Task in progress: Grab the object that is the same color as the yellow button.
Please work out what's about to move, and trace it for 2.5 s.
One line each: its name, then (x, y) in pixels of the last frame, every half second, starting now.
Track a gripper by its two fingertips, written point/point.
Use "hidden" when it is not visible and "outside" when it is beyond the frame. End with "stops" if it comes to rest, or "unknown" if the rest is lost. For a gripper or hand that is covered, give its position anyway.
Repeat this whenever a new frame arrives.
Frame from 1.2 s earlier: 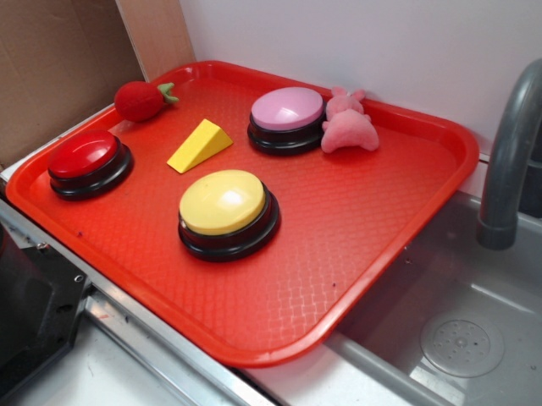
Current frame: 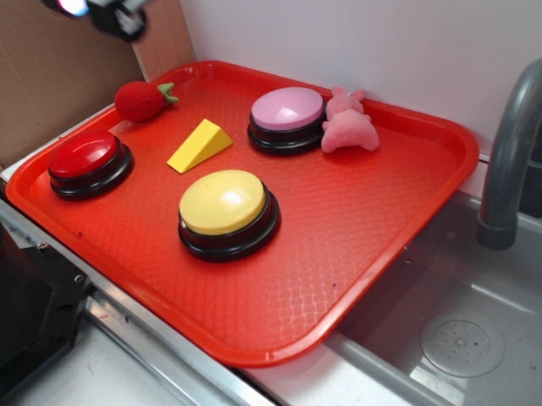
yellow wedge block: (200, 145) (200, 145) (200, 146) (201, 146) (183, 132) (148, 102)
robot's right gripper: (94, 22)/(141, 40) (173, 79)/(215, 99) (185, 125)/(221, 145) (203, 136)/(235, 154) (200, 141)/(225, 155) (158, 89)/(185, 100)

